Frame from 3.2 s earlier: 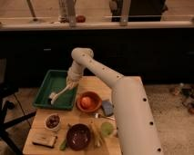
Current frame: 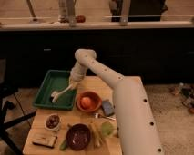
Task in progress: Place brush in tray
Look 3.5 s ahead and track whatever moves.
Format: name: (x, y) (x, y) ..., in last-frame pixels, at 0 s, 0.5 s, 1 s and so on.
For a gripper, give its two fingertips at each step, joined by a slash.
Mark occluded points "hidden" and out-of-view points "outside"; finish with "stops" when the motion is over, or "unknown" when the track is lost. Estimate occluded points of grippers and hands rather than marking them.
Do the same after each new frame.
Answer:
white dish brush: (62, 92) (62, 91) (61, 90) (59, 90) (57, 91) (57, 91) (58, 92) (61, 93)
robot's right gripper: (73, 92)/(70, 88) (71, 89)/(70, 88) (71, 88)/(70, 87) (69, 88)/(68, 88) (66, 89)/(66, 89) (70, 92)/(65, 86) stops

